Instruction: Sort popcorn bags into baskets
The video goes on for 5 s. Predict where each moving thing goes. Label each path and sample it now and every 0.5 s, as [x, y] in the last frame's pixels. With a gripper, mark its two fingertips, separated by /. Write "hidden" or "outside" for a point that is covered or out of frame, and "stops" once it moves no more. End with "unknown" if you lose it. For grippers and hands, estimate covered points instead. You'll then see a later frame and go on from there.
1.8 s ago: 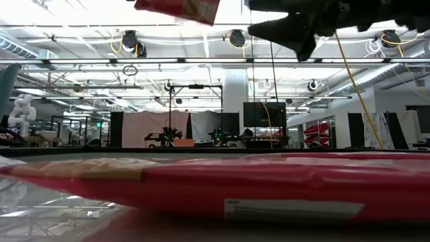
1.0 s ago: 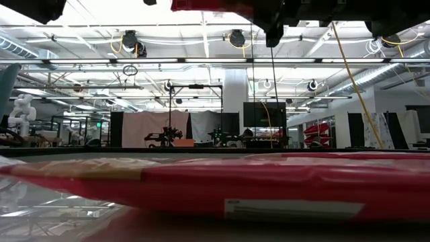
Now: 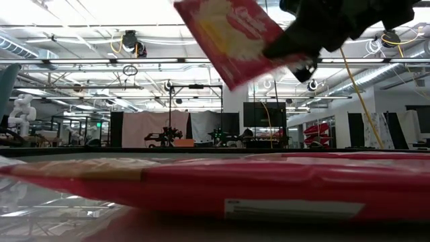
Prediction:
red popcorn bag: [239, 39] [251, 58] [262, 78] [248, 76] [188, 28] [196, 5] hidden hidden hidden hidden [191, 17]
robot's left gripper: outside [242, 7]/outside [244, 62]/[248, 47] [238, 46]/[239, 43] outside outside outside outside outside [193, 11]/outside outside
robot's right gripper: [264, 52]/[264, 53] [292, 83]/[291, 84] [303, 97]/[302, 98] [292, 96]/[291, 99] [262, 52]/[259, 63] outside/[222, 17] outside outside outside [209, 17]/[209, 17] [212, 25]/[212, 30]

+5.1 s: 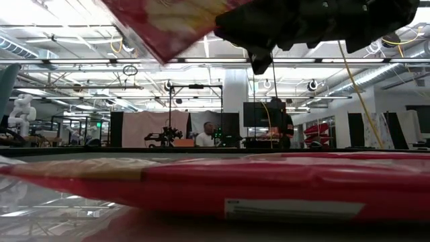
red popcorn bag: [175, 12] [13, 1] [7, 13] hidden hidden hidden hidden hidden hidden hidden hidden
red popcorn bag: [343, 161] [343, 161] [343, 161] [343, 161] [343, 161] [343, 161] [343, 161] [343, 161] [343, 161] [345, 161] [333, 150]
robot's left gripper: outside outside outside outside outside outside outside outside outside [129, 1]/outside [135, 4]/outside
robot's right gripper: [215, 24]/[214, 32] [229, 46]/[225, 60] [228, 42]/[224, 55] [227, 43]/[224, 57] [236, 12]/[231, 33] outside/[244, 20] [259, 12]/[252, 37] [391, 32]/[353, 66] outside outside outside

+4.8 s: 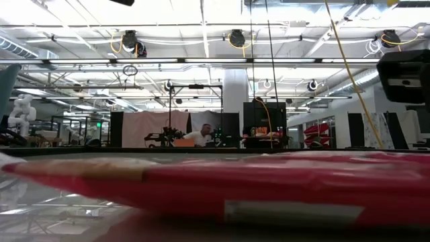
red popcorn bag: [349, 160] [308, 135] [283, 136] [282, 161] [282, 160] [282, 157] [282, 149] [282, 127] [301, 101] [306, 96] [305, 64]
robot's left gripper: [135, 4]/outside [140, 3]/outside [166, 26]/[167, 12] [198, 62]/[202, 54] [230, 111]/[232, 118] [228, 146]/[215, 166] [234, 145]/[230, 152] [229, 90]/[226, 95] [254, 47]/[251, 53] [255, 48]/[252, 54] [250, 36]/[240, 54]
robot's right gripper: outside [376, 129]/[373, 128] [293, 58]/[293, 58] [287, 72]/[287, 72] [313, 157]/[313, 157] [305, 167]/[304, 168] [292, 148]/[292, 149] [297, 32]/[292, 50] [277, 21]/[265, 55] [287, 51]/[267, 84] [269, 53]/[268, 54]

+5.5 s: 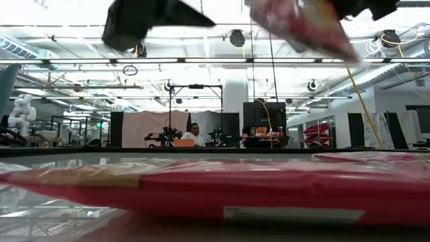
red popcorn bag: [304, 24] [252, 25] [205, 14] [193, 15] [191, 15] hidden [20, 12] hidden hidden hidden hidden
robot's left gripper: outside/[214, 20] outside outside outside outside outside outside outside outside outside outside
robot's right gripper: outside outside outside outside outside [229, 13]/[225, 24] [230, 21]/[225, 29] [230, 22]/[225, 29] [230, 22]/[226, 32] [232, 18]/[227, 30] [236, 14]/[228, 29]

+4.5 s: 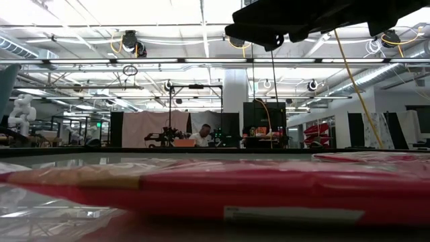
red popcorn bag: [237, 192] [237, 192] [237, 192] [237, 192] [237, 192] [237, 192] [237, 192] [237, 192] [227, 175] [223, 165] [226, 163]
robot's left gripper: outside outside outside outside outside outside outside outside outside outside [136, 1]/outside
robot's right gripper: [232, 18]/[227, 30] [236, 14]/[228, 29] [235, 5]/[227, 22] [235, 2]/[228, 21] outside/[230, 14] outside/[241, 13] [304, 39]/[294, 66] outside/[374, 104] [241, 173]/[245, 168] [220, 93]/[232, 104] [179, 114]/[196, 119]

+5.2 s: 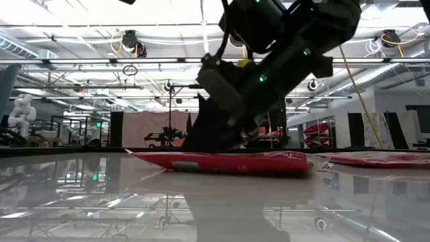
red popcorn bag: [227, 163] [220, 163] [228, 153] [226, 157] [224, 162] [218, 162] [216, 156] [216, 150] [223, 140] [241, 121] [232, 63]
robot's left gripper: [136, 1]/outside [144, 9]/[143, 3] [168, 72]/[172, 65] [175, 104]/[181, 81] [171, 113]/[173, 104] [167, 115]/[169, 111] [167, 115]/[169, 111] [171, 115]/[175, 108] [176, 146]/[179, 134] [187, 104]/[187, 104] [186, 45]/[186, 45]
robot's right gripper: [183, 151]/[199, 155] [189, 164]/[190, 164] [194, 124]/[194, 124] [196, 79]/[196, 79] [213, 112]/[216, 115] [191, 168]/[202, 168] [196, 154]/[197, 154] [193, 123]/[193, 123] [189, 116]/[189, 116] [204, 69]/[205, 69] [259, 43]/[259, 54]

